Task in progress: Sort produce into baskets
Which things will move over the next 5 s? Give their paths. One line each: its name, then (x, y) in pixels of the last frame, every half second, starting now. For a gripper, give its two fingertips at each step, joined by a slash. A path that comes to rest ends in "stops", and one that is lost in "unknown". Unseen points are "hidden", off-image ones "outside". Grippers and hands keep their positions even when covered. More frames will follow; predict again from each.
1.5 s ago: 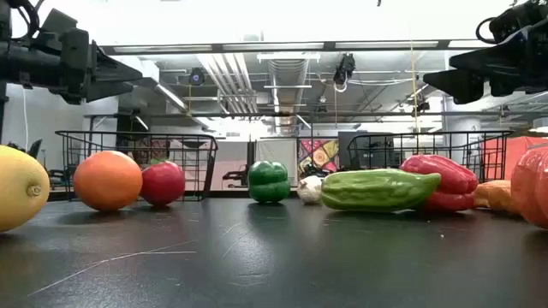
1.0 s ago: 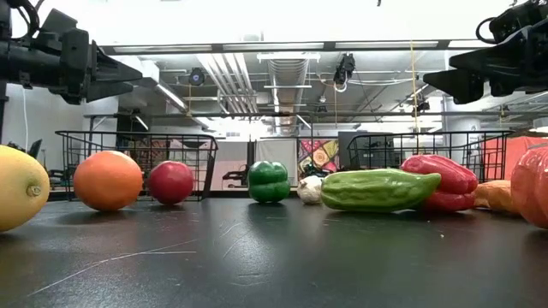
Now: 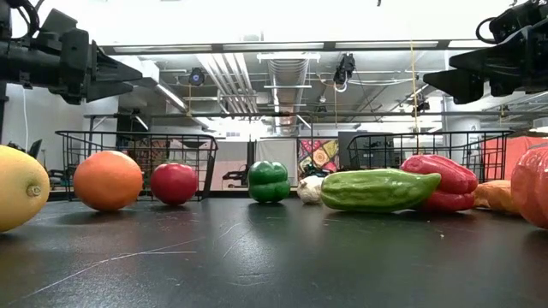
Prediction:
left gripper: (142, 75)/(133, 88) (142, 75)/(133, 88) (142, 75)/(133, 88) (142, 75)/(133, 88) (141, 68)/(134, 87) (135, 33)/(142, 78) (133, 31)/(137, 75) (123, 65)/(121, 99) (101, 98)/(116, 115) (83, 132)/(114, 133) (88, 166)/(121, 158)
right gripper: (449, 61)/(423, 78) (449, 61)/(423, 78) (449, 61)/(423, 78) (449, 61)/(423, 78) (451, 51)/(424, 74) (460, 13)/(427, 49) (450, 0)/(424, 18) (430, 0)/(415, 25) (424, 0)/(411, 31) (420, 1)/(409, 37) (420, 3)/(410, 41)

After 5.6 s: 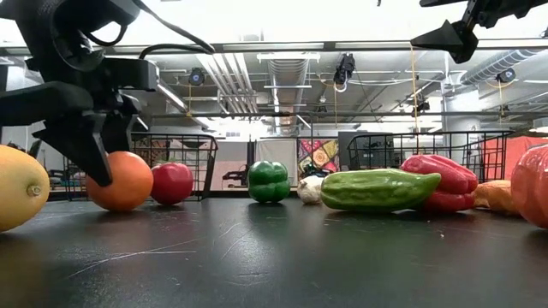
orange: (119, 181) (146, 156) (289, 25) (322, 51) (354, 77) (379, 98) hidden hidden hidden hidden hidden
left gripper: (107, 185)/(122, 173) (136, 158)/(148, 149) (294, 17)/(286, 27) (329, 46)/(318, 52) (363, 74)/(350, 77) (391, 98)/(372, 99) (388, 102)/(360, 104) (373, 33)/(352, 41) outside outside outside
right gripper: (420, 3)/(410, 42) (420, 3)/(410, 37) (420, 0)/(406, 0) (421, 0)/(407, 0) (423, 0)/(408, 0) (424, 0)/(409, 0) (424, 0)/(409, 0) (421, 0)/(408, 0) (421, 0)/(408, 0) (419, 28)/(419, 34) (417, 56)/(431, 67)

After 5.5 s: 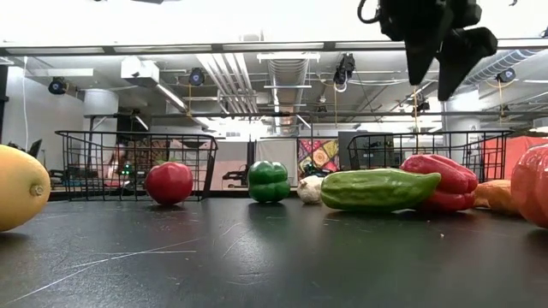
red bell pepper: (438, 183) (438, 183) (439, 183) (439, 179) (413, 150) (342, 60) (282, 0) (264, 0) (263, 0) stops
orange-brown sweet potato: (501, 196) (501, 196) (504, 196) (515, 197) stops
left gripper: outside outside outside outside (166, 0)/(163, 3) outside (199, 0)/(199, 0) (233, 0)/(232, 0) (262, 0)/(260, 0) (271, 0)/(268, 0) (265, 0)/(261, 4)
right gripper: (414, 85)/(443, 101) (419, 131)/(446, 137) (422, 161)/(447, 163) (421, 174)/(445, 171) (400, 141)/(423, 143) (340, 44)/(355, 60) (281, 0)/(294, 0) (267, 0)/(283, 0) (267, 0)/(283, 0) (270, 0)/(285, 0) (282, 0)/(290, 1)

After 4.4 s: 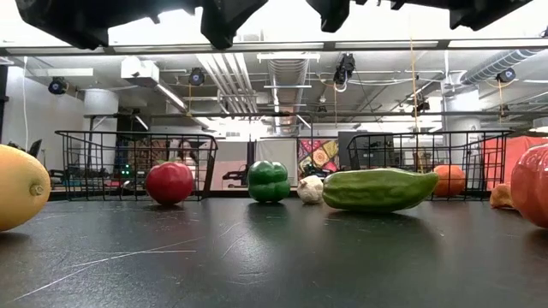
red bell pepper: (263, 0) (263, 0) (242, 6) (173, 44) (165, 87) (169, 115) (171, 138) (174, 160) (177, 171) (179, 181) (179, 182)
left gripper: (271, 0)/(269, 0) (271, 0)/(266, 0) (243, 0)/(238, 19) (178, 48)/(172, 46) (167, 92)/(163, 86) (168, 118)/(167, 113) (168, 141)/(170, 137) (169, 160)/(173, 156) (172, 163)/(176, 160) (174, 157)/(179, 156) (179, 103)/(180, 110)
right gripper: (269, 0)/(284, 0) (276, 0)/(286, 0) (307, 0)/(305, 3) (309, 0)/(308, 5) (311, 0)/(309, 9) (311, 0)/(309, 11) stops

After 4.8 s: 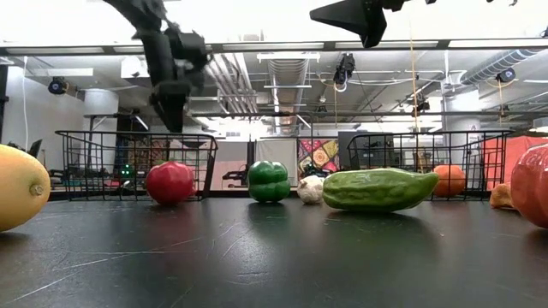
long light green gourd: (378, 190) (378, 190) (378, 190) (378, 190) (378, 190) (377, 190) (342, 167) (235, 85) (192, 32) (183, 36) (178, 51)
left gripper: (175, 132)/(181, 132) (185, 60)/(180, 77) (140, 2)/(146, 31) (130, 0)/(139, 28) (137, 5)/(144, 35) (145, 8)/(150, 34) (175, 1)/(175, 6) (189, 0)/(185, 26) (192, 5)/(187, 30) (189, 19)/(182, 36) (183, 35)/(176, 43)
right gripper: (312, 0)/(310, 15) (312, 0)/(310, 15) (313, 16)/(325, 48) (375, 110)/(390, 122) (384, 167)/(396, 168) (378, 192)/(393, 184) (344, 169)/(360, 163) (239, 82)/(258, 90) (189, 26)/(211, 42) (204, 12)/(222, 33) (229, 6)/(243, 33)

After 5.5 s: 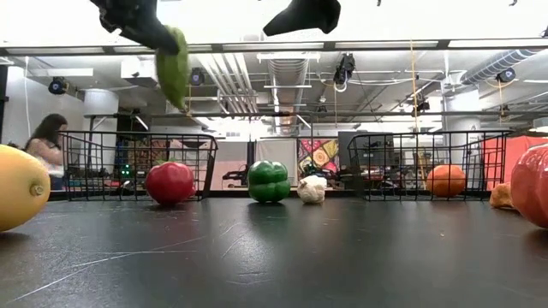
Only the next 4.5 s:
long light green gourd: (173, 67) (158, 95) (144, 123) (150, 140) (147, 157) (142, 175) (139, 186) stops
left gripper: (178, 50)/(170, 50) (166, 86)/(161, 84) (153, 121)/(152, 117) (155, 138)/(156, 134) (155, 138)/(158, 135) (156, 134)/(159, 131) (162, 115)/(164, 117) (177, 76)/(174, 88) (186, 49)/(180, 68) (186, 42)/(179, 62)
right gripper: (255, 0)/(264, 32) (257, 3)/(265, 35) (259, 5)/(267, 38) (263, 11)/(271, 43) (264, 12)/(273, 45) (264, 12)/(273, 45) (271, 29)/(281, 55) (289, 73)/(301, 79) (301, 118)/(313, 114) (306, 167)/(311, 164)

